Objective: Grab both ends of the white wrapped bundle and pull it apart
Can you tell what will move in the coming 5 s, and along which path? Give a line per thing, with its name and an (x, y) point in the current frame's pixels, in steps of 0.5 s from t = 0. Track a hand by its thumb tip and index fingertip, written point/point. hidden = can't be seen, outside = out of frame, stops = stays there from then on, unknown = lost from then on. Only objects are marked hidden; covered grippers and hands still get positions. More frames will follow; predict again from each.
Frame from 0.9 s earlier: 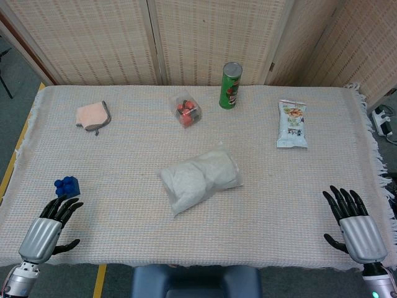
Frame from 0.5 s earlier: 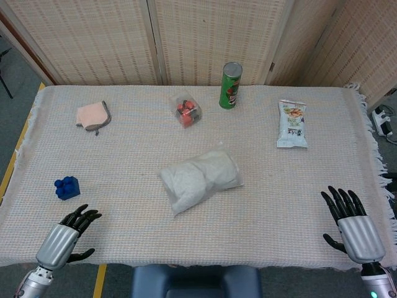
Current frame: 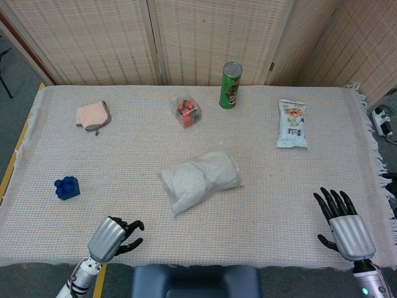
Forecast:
translucent plastic bag: (200, 178) (200, 178) (200, 178) (200, 178) (199, 178) (199, 179) (195, 183) (192, 184) stops
folded white cloth: (200, 178) (200, 178) (200, 178) (200, 178) (199, 178) (199, 178) (195, 183) (191, 184) stops
left robot hand: (142, 240)/(143, 229) (171, 234)/(173, 222) (175, 224)/(180, 212) (174, 219)/(178, 208) (174, 213)/(177, 206) (174, 209)/(176, 206) (166, 211)/(167, 208) (159, 212)/(161, 209) (157, 210)/(159, 208) (157, 208)/(159, 206) (156, 207)/(158, 204)
right robot hand: (318, 236)/(314, 194) (324, 230)/(324, 187) (326, 229)/(326, 186) (326, 230)/(325, 187) (326, 231)/(325, 188) (326, 231)/(324, 188) (304, 212)/(303, 170) (264, 196)/(263, 182) (240, 187)/(241, 176) (231, 183)/(230, 174) (229, 184)/(228, 173)

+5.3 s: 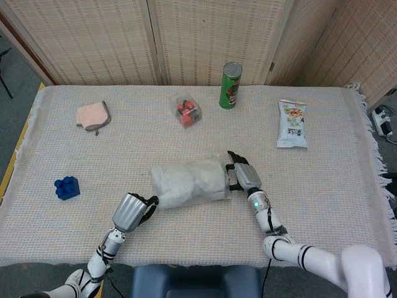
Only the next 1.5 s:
translucent plastic bag: (190, 183) (184, 182) (156, 181) (148, 181)
folded white cloth: (190, 183) (198, 183) (239, 180) (260, 180)
left robot hand: (155, 206)/(157, 203) (143, 198)/(145, 196) (113, 192)/(114, 190) (106, 199)/(108, 180)
right robot hand: (228, 185)/(227, 173) (242, 175)/(242, 169) (285, 165)/(285, 159) (304, 167)/(305, 147)

